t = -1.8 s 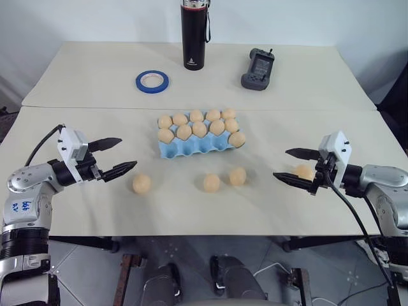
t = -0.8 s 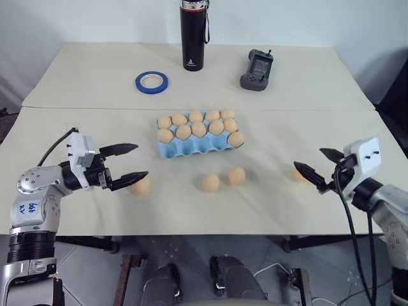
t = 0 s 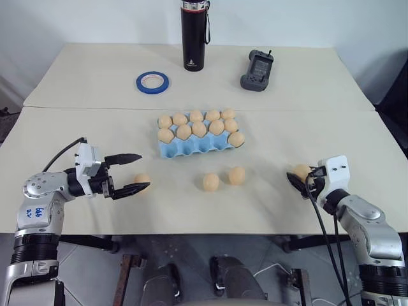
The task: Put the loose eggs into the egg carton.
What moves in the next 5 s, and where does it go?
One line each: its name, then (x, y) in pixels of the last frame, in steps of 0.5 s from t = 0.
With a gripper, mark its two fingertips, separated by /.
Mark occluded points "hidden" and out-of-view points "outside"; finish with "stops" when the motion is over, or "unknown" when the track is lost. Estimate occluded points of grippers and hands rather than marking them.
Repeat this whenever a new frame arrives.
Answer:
brown egg: (303, 173) (280, 129) (226, 131) (217, 139) stops
brown egg: (237, 176) (234, 175) (234, 175) (234, 175) (235, 175) (236, 175) (237, 169) (237, 142) (216, 131) (206, 140) (204, 143)
left gripper: (142, 157)/(150, 184) (135, 151)/(145, 177) (134, 147)/(147, 172) (133, 145)/(146, 171) (132, 146)/(145, 172) (131, 147)/(145, 172) (130, 149)/(143, 174) (130, 148)/(143, 173) stops
right gripper: (308, 167)/(286, 173) (288, 123)/(266, 129) (233, 124)/(216, 133) (218, 124)/(199, 141) (227, 138)/(210, 156) (236, 152)/(220, 170) (241, 157)/(225, 175) (241, 134)/(223, 149) (222, 124)/(203, 137) (210, 119)/(192, 137) (256, 157)/(244, 181)

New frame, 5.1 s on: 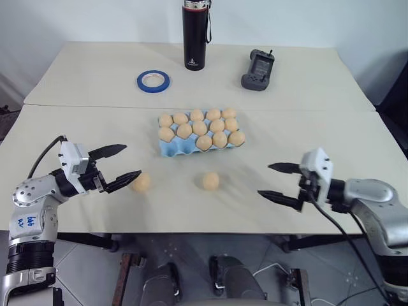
brown egg: (211, 181) (210, 181) (212, 181) (212, 180) (195, 155) (180, 134) (183, 142) (184, 144) (184, 144) (186, 144) (189, 143)
left gripper: (127, 146)/(142, 171) (123, 145)/(137, 170) (122, 145)/(137, 171) (120, 146)/(136, 171) (117, 147)/(134, 172) (114, 147)/(132, 171) (102, 150)/(123, 173) (106, 156)/(129, 175) (114, 161)/(139, 177) (129, 166)/(152, 180) (136, 174)/(151, 179)
right gripper: (268, 166)/(258, 191) (254, 158)/(242, 183) (219, 161)/(207, 183) (210, 170)/(200, 190) (196, 146)/(183, 164) (180, 125)/(167, 143) (201, 132)/(189, 156) (223, 140)/(212, 165) (247, 149)/(237, 173) (260, 152)/(251, 177) (260, 150)/(250, 175)

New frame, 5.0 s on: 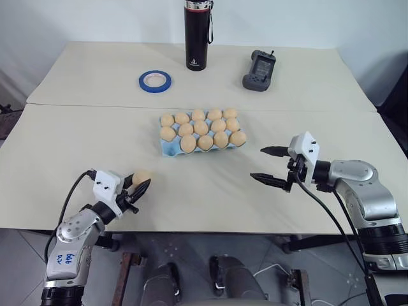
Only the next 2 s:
brown egg: (142, 179) (166, 135) (168, 139) (169, 143) (171, 146)
left gripper: (136, 174)/(151, 179) (157, 131)/(174, 135) (146, 138)/(163, 148) (135, 146)/(152, 161) (126, 152)/(143, 171)

